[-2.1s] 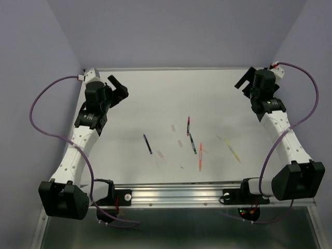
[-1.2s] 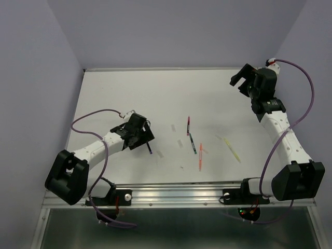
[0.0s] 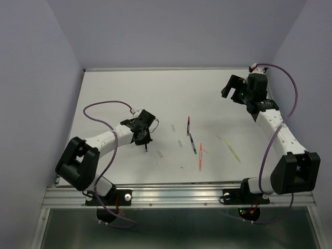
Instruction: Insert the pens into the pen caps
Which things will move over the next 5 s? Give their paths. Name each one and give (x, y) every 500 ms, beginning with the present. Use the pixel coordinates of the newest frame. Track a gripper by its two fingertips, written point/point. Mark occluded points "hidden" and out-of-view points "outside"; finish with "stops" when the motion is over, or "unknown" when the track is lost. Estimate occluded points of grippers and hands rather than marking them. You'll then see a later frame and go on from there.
purple pen: (145, 141) (142, 127) (136, 127) (135, 127) (135, 127) (146, 133) (157, 140) (169, 146) (172, 150) stops
clear pen cap: (160, 154) (160, 154) hidden hidden hidden hidden hidden (181, 127) (183, 129) (185, 132) (184, 134)
robot's left gripper: (146, 142)/(146, 142) (143, 125)/(143, 125) (135, 128)/(135, 128) (134, 127)/(134, 127) (134, 127)/(134, 127) (138, 128)/(138, 128) (160, 138)/(160, 138) (169, 148)/(169, 148) (171, 152)/(171, 152) stops
robot's right gripper: (221, 91)/(237, 96) (170, 126)/(183, 118) (157, 157)/(166, 146) (161, 155)/(165, 150) (160, 154)/(163, 150) (160, 147)/(161, 147) (177, 111)/(177, 110) (181, 125)/(181, 124) (184, 129)/(183, 128) (186, 131)/(185, 130) (184, 133)/(184, 132)

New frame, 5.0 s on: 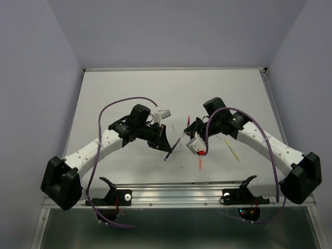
purple pen: (173, 149) (173, 148) (175, 147) (179, 146) (183, 145) (186, 143) (185, 139) (183, 133) (172, 109) (149, 96) (143, 98)
clear pen cap: (184, 134) (183, 134) (183, 135) (186, 134) (189, 134) (190, 132) (190, 127) (188, 119) (179, 99) hidden hidden
robot's left gripper: (172, 151)/(172, 151) (172, 150)/(172, 150) (173, 149)/(173, 149) (179, 147)/(179, 147) (183, 145)/(183, 145) (185, 144)/(185, 144) (185, 145)/(185, 145) (183, 137)/(183, 137) (173, 109)/(173, 109) (148, 95)/(148, 95) (142, 98)/(142, 98)
robot's right gripper: (184, 133)/(183, 132) (183, 134)/(182, 133) (182, 136)/(181, 135) (185, 136)/(184, 135) (189, 134)/(188, 133) (190, 133)/(189, 132) (190, 136)/(187, 134) (191, 148)/(178, 135) (191, 112)/(192, 91) (212, 70)/(231, 70) (221, 76)/(239, 80)

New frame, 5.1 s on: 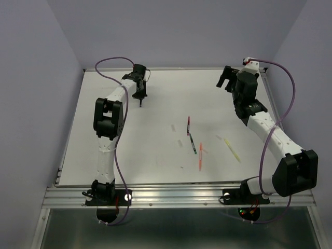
dark red pen: (188, 126) (188, 126) (188, 126) (188, 126) (188, 126) (188, 126) (188, 126) (188, 126) (185, 120) (168, 112) (129, 123)
robot's left gripper: (141, 99)/(141, 99) (139, 100)/(141, 100) (137, 100)/(144, 100) (137, 84)/(153, 83) (166, 100)/(181, 102) (182, 116)/(196, 121) (181, 120)/(192, 124) (181, 125)/(188, 127) (185, 124)/(186, 125) (166, 102)/(167, 102) (129, 125)/(130, 124)
robot's right gripper: (223, 75)/(241, 79) (225, 75)/(244, 80) (227, 74)/(246, 79) (226, 76)/(246, 80) (226, 80)/(245, 83) (231, 80)/(250, 86) (232, 80)/(251, 86) (232, 80)/(251, 86) (232, 80)/(251, 86) (216, 84)/(234, 84) (169, 112)/(184, 106)

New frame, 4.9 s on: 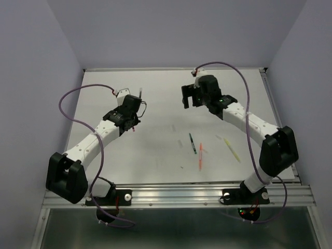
dark red pen: (131, 121) (127, 125) (127, 125) (127, 125) (138, 123) (156, 120) (174, 116) (175, 113) (174, 112) stops
clear pen cap: (173, 128) (173, 128) (174, 128) (174, 129) (175, 121) (176, 106) (178, 91) (180, 89) (180, 89) (178, 90) (175, 92)
robot's left gripper: (131, 120)/(132, 120) (125, 124)/(127, 124) (126, 125)/(127, 124) (126, 125)/(127, 125) (130, 124)/(131, 124) (161, 121)/(162, 121) (175, 117)/(176, 117) (175, 112)/(176, 112) (173, 112)/(174, 113) stops
robot's right gripper: (182, 101)/(198, 96) (165, 124)/(180, 119) (170, 125)/(178, 122) (172, 126)/(176, 125) (171, 122)/(172, 121) (178, 83)/(180, 83) (178, 86)/(179, 86) (179, 86)/(181, 86) (180, 85)/(181, 85) (176, 88)/(177, 88) (175, 89)/(177, 89)

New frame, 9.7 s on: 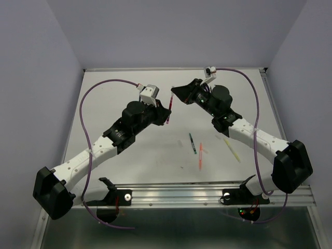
dark red pen: (170, 109) (170, 105) (168, 100) (165, 95) (163, 93) (163, 92) (163, 93) (160, 91) (157, 89) (150, 94) (145, 100)
clear pen cap: (172, 91) (171, 89) (171, 86) (168, 82) (167, 79) (166, 79) (166, 80) (162, 78) (157, 77) hidden hidden
robot's left gripper: (169, 110)/(170, 110) (168, 106)/(169, 106) (166, 101)/(168, 101) (163, 96)/(165, 96) (160, 89)/(162, 90) (162, 92)/(163, 93) (166, 93)/(168, 94) (166, 95)/(168, 95) (157, 93)/(158, 93) (149, 99)/(150, 99) (145, 99)/(146, 99)
robot's right gripper: (171, 89)/(172, 89) (169, 88)/(170, 88) (170, 86)/(171, 85) (167, 82)/(168, 82) (164, 77)/(165, 77) (165, 79)/(166, 78) (161, 87)/(168, 85) (160, 77)/(173, 74) (193, 60)/(210, 64) (209, 71)/(225, 77) (209, 77)/(224, 82)

